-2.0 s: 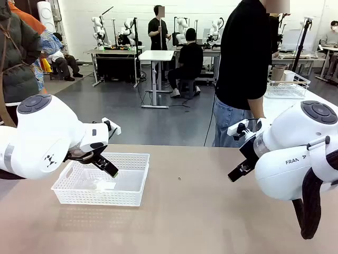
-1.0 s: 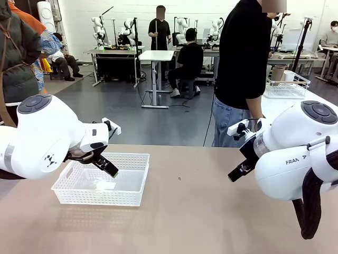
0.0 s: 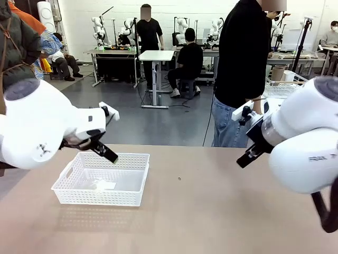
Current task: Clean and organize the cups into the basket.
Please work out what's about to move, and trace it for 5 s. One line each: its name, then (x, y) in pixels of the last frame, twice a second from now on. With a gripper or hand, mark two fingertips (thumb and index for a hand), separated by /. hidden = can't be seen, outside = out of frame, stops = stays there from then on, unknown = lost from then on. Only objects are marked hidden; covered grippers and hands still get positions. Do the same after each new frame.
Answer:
brown cup: (277, 76) (277, 76) (277, 76) (277, 76) (279, 72) (293, 62) (285, 59) (287, 59) (286, 61) (285, 61) (280, 62)
blue towel: hidden hidden hidden hidden hidden (304, 86) (286, 71) (288, 71) (287, 73) (287, 72) (285, 76)
hand on the left: outside outside (275, 75)/(278, 72) (280, 74)/(284, 71) (280, 69)/(284, 68) (289, 58)/(293, 56) (275, 59)/(279, 55) (276, 59)/(280, 55) (275, 60)/(279, 57) (275, 60)/(279, 58) outside
hand on the right: outside outside outside outside outside (312, 61)/(317, 65) (288, 52)/(294, 52) (290, 54)/(296, 53) (292, 56)/(298, 57) (295, 54)/(302, 56) (285, 52)/(290, 54)
robot's left gripper: (115, 163)/(99, 152) (96, 146)/(80, 130) (66, 163)/(56, 139) (55, 184)/(47, 162) (58, 182)/(50, 160) (44, 148)/(41, 144) outside outside outside outside outside
robot's right gripper: (256, 150)/(238, 164) (283, 153)/(266, 175) (290, 152)/(272, 176) (287, 158)/(271, 181) (286, 156)/(269, 179) (309, 150)/(297, 155) outside outside outside outside outside

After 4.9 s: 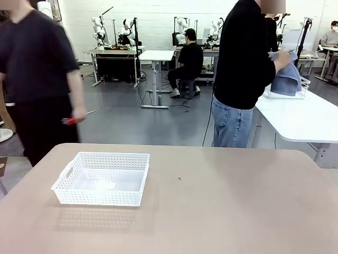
brown cup: (279, 61) (281, 64) (283, 68) (300, 100) (295, 153) (265, 176) stops
blue towel: (286, 75) (283, 80) (280, 86) (286, 89) (289, 91) (288, 93) (284, 88) (270, 81) (264, 81) (265, 82) (268, 85)
hand on the left: outside outside (281, 65)/(287, 63) (284, 70)/(291, 71) (286, 75)/(292, 79) (286, 74)/(293, 79) (282, 71)/(288, 75) (272, 63)/(277, 62) (269, 62)/(273, 61) (271, 63)/(275, 64) (275, 63)/(280, 64)
hand on the right: (284, 52)/(289, 53) (289, 55)/(295, 58) (295, 57)/(301, 63) (309, 87)/(316, 93) (300, 133)/(304, 142) (277, 148)/(274, 161) (291, 112)/(300, 119) (278, 69)/(284, 74) (273, 63)/(278, 67) (277, 66)/(281, 69) (284, 65)/(288, 68)
robot's left gripper: outside outside outside outside outside outside outside outside (8, 139)/outside (29, 151)/(3, 142) (58, 150)/(33, 145)

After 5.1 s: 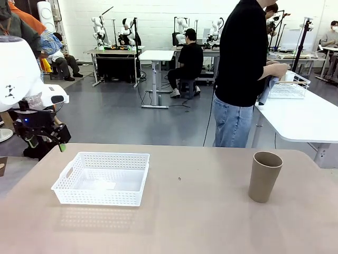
green cup: hidden hidden hidden (273, 64) (275, 62) (277, 59) (278, 58) (278, 58) (278, 58) (280, 59) (281, 61)
blue towel: (268, 85) (271, 83) (273, 81) (276, 78) (281, 71) (286, 65) (288, 63) (288, 65) stops
hand on the right: (285, 65)/(290, 67) (283, 63)/(287, 64) (280, 61)/(284, 60) (278, 59)/(281, 57) (277, 57)/(281, 57) (276, 56)/(281, 56) (275, 55)/(281, 56) (275, 55)/(281, 56) (276, 56)/(281, 57) (280, 54)/(286, 57) (283, 57)/(290, 62)
robot's left gripper: (63, 150)/(37, 146) (65, 153)/(40, 151) (67, 155)/(43, 153) (71, 169)/(45, 167) (72, 172)/(47, 170) (72, 171)/(46, 169) (72, 171)/(46, 169) (70, 178)/(46, 175) (69, 182)/(45, 179) (69, 187)/(46, 182) (75, 186)/(52, 184)
robot's right gripper: outside outside outside (323, 175)/(334, 194) (306, 181)/(315, 199) (302, 185)/(310, 201) (302, 185)/(310, 202) (288, 177)/(297, 197) (278, 179)/(286, 197) (268, 179)/(275, 196) (263, 181)/(270, 197)

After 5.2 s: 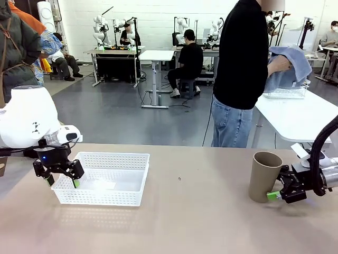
white plastic basket: (102, 179) (102, 179) (102, 179) (104, 179) (107, 179) (111, 179) (125, 181) (149, 181) (165, 180) (169, 179) (170, 179)
brown cup: (265, 176) (263, 177) (261, 178) (261, 178) (262, 178) (265, 174) (276, 158) (298, 130) stops
blue towel: (288, 69) (285, 70) (283, 70) (287, 71) (287, 72) (287, 74) (288, 77) (290, 77) (289, 74) stops
hand on the right: (285, 58)/(292, 65) (285, 60)/(292, 66) (285, 62)/(293, 67) (287, 61)/(295, 66) (288, 61)/(296, 67) (287, 63)/(295, 69) (287, 64)/(295, 72) (289, 65)/(297, 74) (290, 65)/(300, 72) stops
robot's left gripper: (76, 187)/(53, 185) (79, 189)/(57, 187) (74, 190)/(66, 189) (69, 190)/(68, 190) (69, 190)/(68, 190) (69, 190)/(68, 190) (86, 190)/(85, 190) (110, 190)/(109, 190) (127, 192)/(126, 192) (131, 190)/(130, 190) (131, 190)/(130, 190)
robot's right gripper: (261, 180)/(267, 196) (254, 178)/(260, 194) (250, 186)/(251, 187) (250, 183)/(254, 191) (250, 182)/(254, 191) (251, 184)/(254, 189) (263, 160)/(269, 176) (284, 133)/(291, 146) (281, 137)/(288, 149) stops

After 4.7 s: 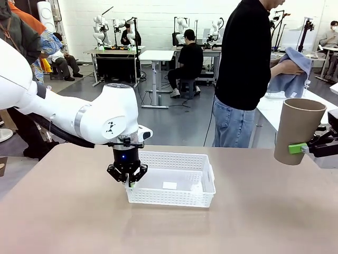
brown cup: (298, 130) (289, 128) (241, 128) (200, 156) (197, 158) (194, 160) (191, 164) (183, 168) (183, 169) (184, 173) (183, 181)
hand on the right: (294, 64)/(304, 71) (292, 64)/(300, 72) (289, 62)/(297, 69) (285, 60)/(291, 65) (283, 61)/(289, 64) (281, 61)/(287, 63) (281, 62)/(287, 63) (280, 63)/(286, 65) outside outside outside
robot's right gripper: (281, 137)/(288, 149) (280, 136)/(287, 150) (236, 130)/(239, 149) (206, 154)/(207, 173) (200, 162)/(201, 178) (201, 161)/(202, 177) (199, 163)/(200, 179) (189, 167)/(190, 183) (189, 171)/(188, 185) (191, 175)/(190, 188) (192, 177)/(192, 192)

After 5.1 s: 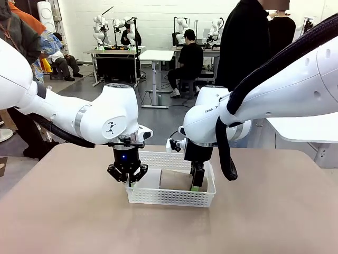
green cup: hidden hidden hidden (278, 75) (283, 78) (278, 119) (263, 163) (257, 178) stops
blue towel: hidden hidden (285, 78) (287, 78) (288, 80) (287, 82) (284, 85) (283, 87) (276, 78) (268, 74) (268, 75)
hand on the left: outside outside outside (282, 65)/(288, 63) (283, 66)/(289, 65) (284, 71)/(289, 74) (283, 74)/(288, 79) (282, 75)/(287, 79) (278, 64)/(284, 63) (267, 60)/(272, 60) (268, 61)/(273, 62)
hand on the right: outside outside (289, 63)/(294, 66) (289, 64)/(295, 68) (296, 68)/(303, 73) (290, 106)/(290, 118) (271, 142)/(270, 158) (279, 131)/(288, 142) (281, 65)/(286, 66) (269, 62)/(273, 63) (269, 63)/(273, 66)
robot's right gripper: (193, 176)/(193, 191) (195, 161)/(195, 177) (241, 140)/(237, 159) (280, 159)/(281, 177) (300, 176)/(305, 193) (299, 171)/(304, 188) (299, 172)/(304, 189) (299, 172)/(304, 189) (299, 172)/(304, 189) (277, 182)/(287, 201) (270, 181)/(283, 199)

